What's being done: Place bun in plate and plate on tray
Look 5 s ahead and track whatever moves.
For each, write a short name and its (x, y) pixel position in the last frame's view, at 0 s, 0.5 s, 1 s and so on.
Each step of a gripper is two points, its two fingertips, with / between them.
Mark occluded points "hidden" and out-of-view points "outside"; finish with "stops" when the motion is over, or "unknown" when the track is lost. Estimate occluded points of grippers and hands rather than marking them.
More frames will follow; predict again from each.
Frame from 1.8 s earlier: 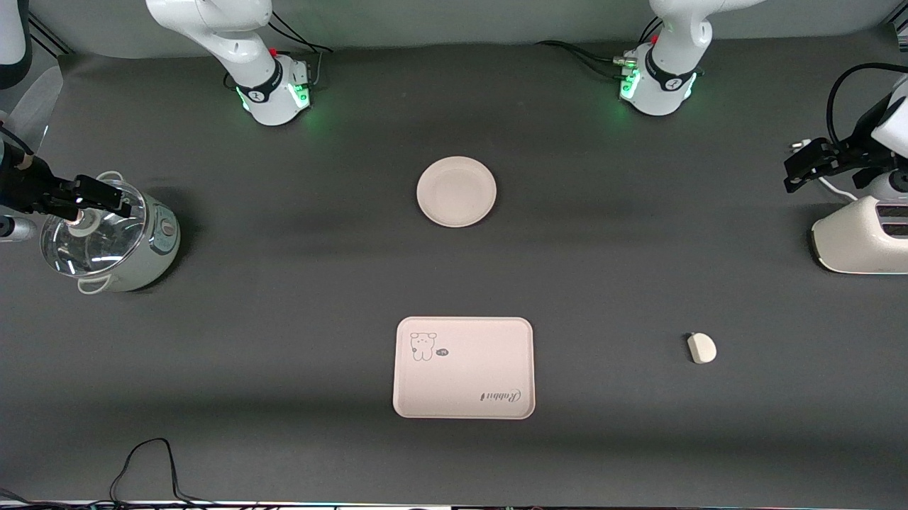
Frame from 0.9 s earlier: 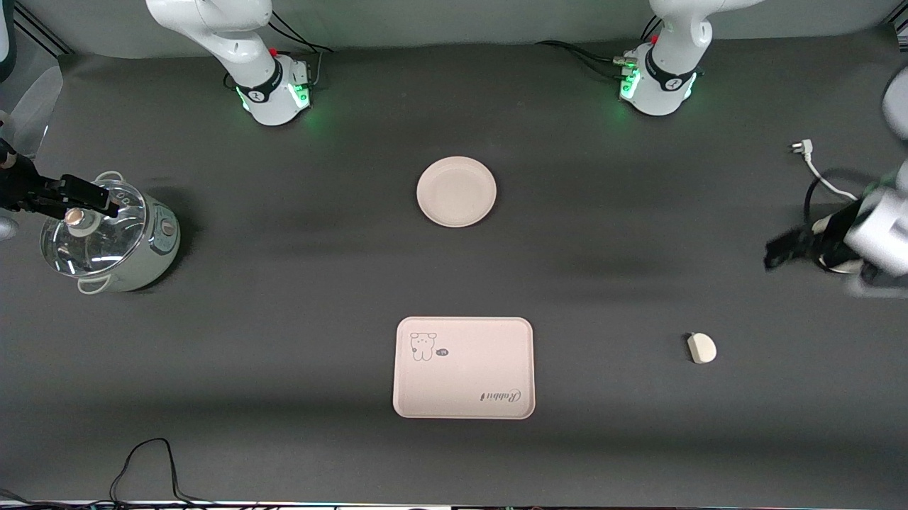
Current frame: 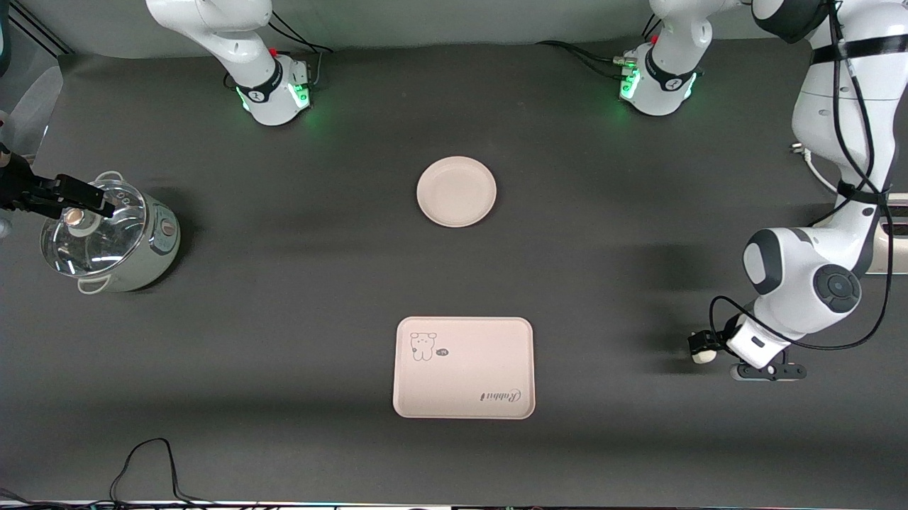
small white bun: (702, 347) (704, 347) (704, 348) (685, 296) hidden hidden hidden hidden hidden (455, 195) (455, 195)
robot's left gripper: (694, 351)/(733, 352) (699, 352)/(720, 351) (703, 353)/(714, 352) (686, 302)/(699, 299) (570, 234)/(582, 229) (453, 187)/(465, 182) (451, 194)/(464, 189) (446, 196)/(480, 182) (514, 223)/(555, 202) (690, 235)/(745, 216) (778, 221)/(840, 222)
robot's right gripper: (63, 214)/(111, 213) (59, 214)/(108, 213) (53, 213)/(102, 213) (49, 214)/(98, 214) (45, 214)/(94, 215) (46, 214)/(95, 215) (59, 220)/(108, 220) (77, 232)/(124, 231) (118, 242)/(165, 238) (194, 249)/(237, 241) (291, 238)/(333, 226)

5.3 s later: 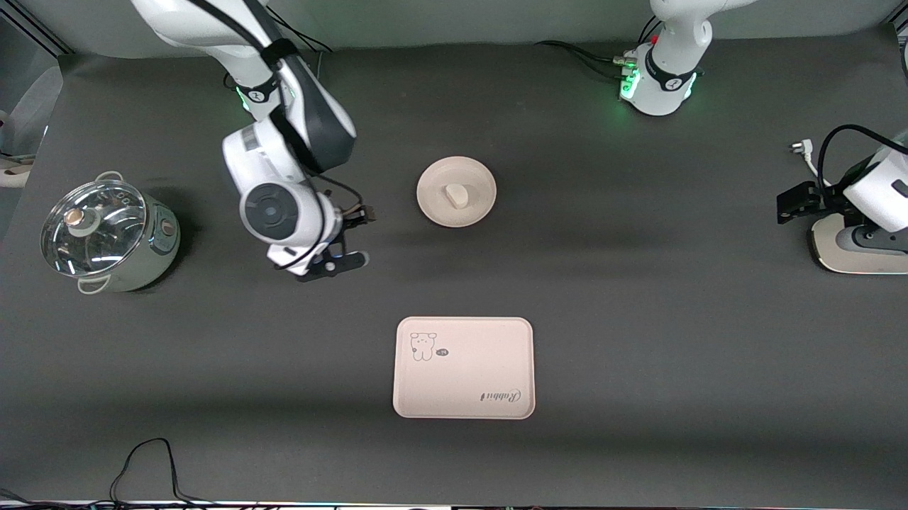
small white bun: (455, 195) (455, 195) (455, 195) (455, 195) (455, 195) (455, 195) (455, 195) (458, 198) (464, 202) (449, 212) (438, 226)
round beige plate: (457, 191) (457, 191) (457, 191) (457, 191) (457, 191) (457, 191) (457, 191) (460, 193) (465, 195) (449, 205) (438, 217)
robot's right gripper: (322, 230)/(364, 220) (347, 226)/(387, 215) (376, 221)/(412, 210) (396, 205)/(430, 199) (393, 203)/(428, 200) (394, 201)/(426, 200) (409, 191)/(434, 192) (422, 193)/(427, 193) (427, 193)/(428, 193) (411, 198)/(413, 199) (394, 211)/(396, 211)

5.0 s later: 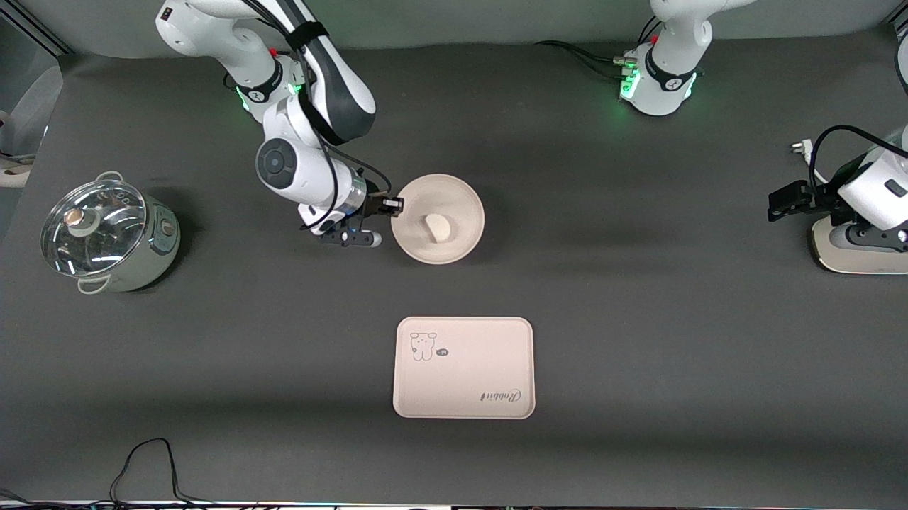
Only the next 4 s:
small white bun: (437, 227) (430, 313) (458, 352) (469, 373) (465, 377) stops
round beige plate: (437, 218) (430, 303) (458, 344) (468, 364) stops
robot's left gripper: (772, 216)/(830, 220) (773, 216)/(831, 220) (771, 215)/(828, 220) (770, 215)/(828, 220) (770, 215)/(828, 220) (770, 216)/(828, 220) (778, 211)/(837, 214) (781, 204)/(841, 207) (781, 203)/(842, 205)
robot's right gripper: (394, 214)/(396, 214) (385, 290)/(386, 290) (407, 339)/(409, 340) (427, 349)/(428, 350) (422, 354)/(425, 355) (401, 353)/(429, 363) (288, 332)/(332, 334) (203, 294)/(252, 295) (141, 262)/(189, 261)

